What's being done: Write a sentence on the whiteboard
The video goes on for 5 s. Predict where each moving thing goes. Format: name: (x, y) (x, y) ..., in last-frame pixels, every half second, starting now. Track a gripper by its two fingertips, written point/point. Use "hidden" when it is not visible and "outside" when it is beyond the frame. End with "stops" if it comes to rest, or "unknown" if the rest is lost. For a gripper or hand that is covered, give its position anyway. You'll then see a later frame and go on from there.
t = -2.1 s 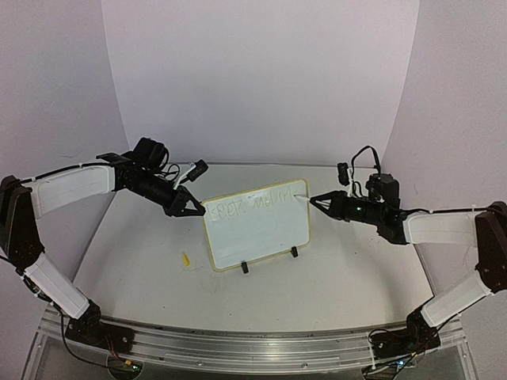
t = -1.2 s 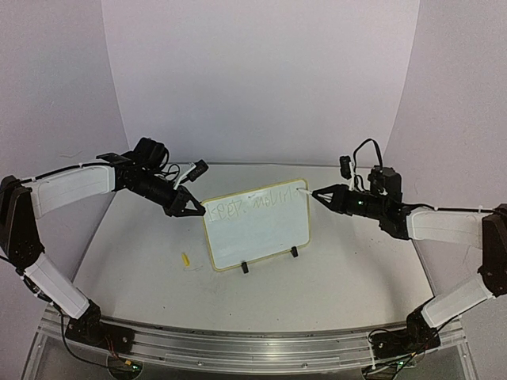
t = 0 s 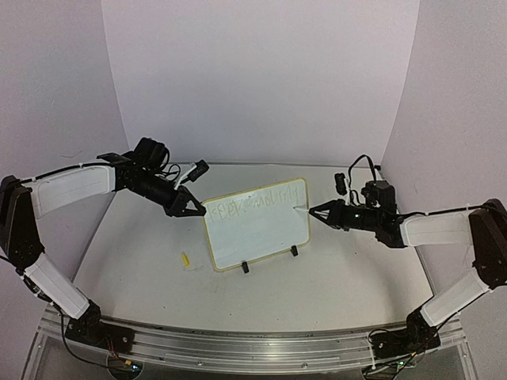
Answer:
white marker pen: (311, 211) (318, 192) (284, 218) (263, 229) (240, 239) (236, 243) (236, 246) (240, 245) stops
right gripper: (309, 209)/(308, 213) (315, 189)/(314, 193) (282, 217)/(282, 221) (260, 227)/(260, 231) (237, 238)/(237, 241) (233, 241)/(233, 244) (233, 244)/(233, 248) (237, 243)/(237, 247) (238, 240)/(238, 244) (239, 241)/(239, 245) (241, 242)/(241, 246)

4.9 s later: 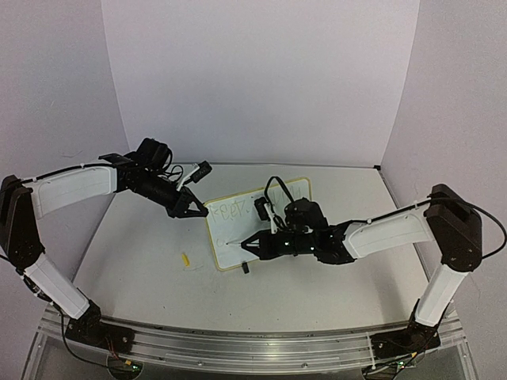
white marker pen: (243, 245) (246, 239) (244, 237) (249, 249) (251, 251) (245, 236) (248, 238) (250, 240) (248, 246) (249, 242) (257, 235)
right gripper: (241, 243)/(241, 247) (243, 238)/(243, 242) (242, 235)/(242, 239) (247, 247)/(247, 251) (248, 250)/(248, 254) (243, 235)/(243, 239) (246, 236)/(246, 240) (248, 238)/(248, 242) (245, 245)/(245, 249) (246, 241)/(246, 245) (255, 233)/(255, 237)

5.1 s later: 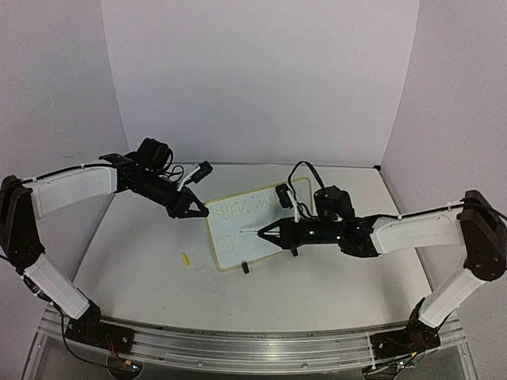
white marker pen: (260, 233) (257, 236) (257, 235) (257, 234) (260, 239) (262, 234) (262, 235) (264, 238) (267, 232) (272, 226) (274, 227)
right gripper: (257, 231)/(257, 235) (255, 234)/(255, 238) (255, 234)/(255, 237) (254, 233)/(254, 236) (258, 237)/(258, 241) (260, 233)/(260, 236) (260, 233)/(260, 237) (261, 236)/(261, 240) (265, 230)/(265, 234) (270, 224)/(270, 228) (272, 226)/(272, 230)

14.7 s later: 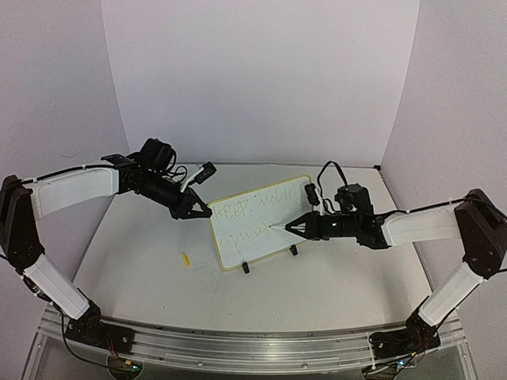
white marker pen: (288, 227) (289, 226) (291, 221) (291, 216) (292, 224) (295, 225) (300, 224) (300, 224) (302, 223) (326, 211) (338, 205)
left gripper: (211, 210)/(210, 216) (211, 210)/(210, 216) (211, 210)/(210, 216) (211, 210)/(210, 216) (211, 210)/(210, 216) (211, 210)/(210, 216) (211, 210)/(210, 216) (212, 210)/(211, 216) (211, 210)/(210, 216) (206, 209)/(204, 215) (190, 182)/(190, 188)
right gripper: (285, 226)/(285, 229) (286, 225)/(286, 228) (288, 219)/(288, 223) (288, 215)/(288, 219) (289, 223)/(289, 227) (292, 224)/(292, 227) (297, 222)/(297, 226) (298, 222)/(298, 226) (299, 222)/(299, 226) (323, 209)/(323, 213) (336, 203)/(335, 207)

